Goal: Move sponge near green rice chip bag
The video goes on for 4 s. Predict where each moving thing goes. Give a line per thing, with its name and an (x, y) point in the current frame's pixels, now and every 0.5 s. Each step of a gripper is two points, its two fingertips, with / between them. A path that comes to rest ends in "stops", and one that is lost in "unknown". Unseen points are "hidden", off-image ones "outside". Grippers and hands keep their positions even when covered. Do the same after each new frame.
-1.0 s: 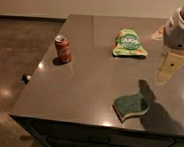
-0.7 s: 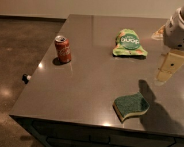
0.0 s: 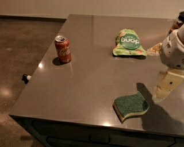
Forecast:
green and yellow sponge: (131, 107) (131, 107) (131, 107) (130, 104) (128, 95) (132, 80) (135, 65) (137, 54) (137, 53)
robot gripper: (147, 53)/(156, 101) (139, 69)/(153, 117) (130, 79)/(148, 127) (126, 85)/(137, 120) (125, 84)/(130, 105) (129, 71)/(131, 88) (133, 58)/(133, 72) (136, 49)/(134, 60) (136, 48)/(134, 59)

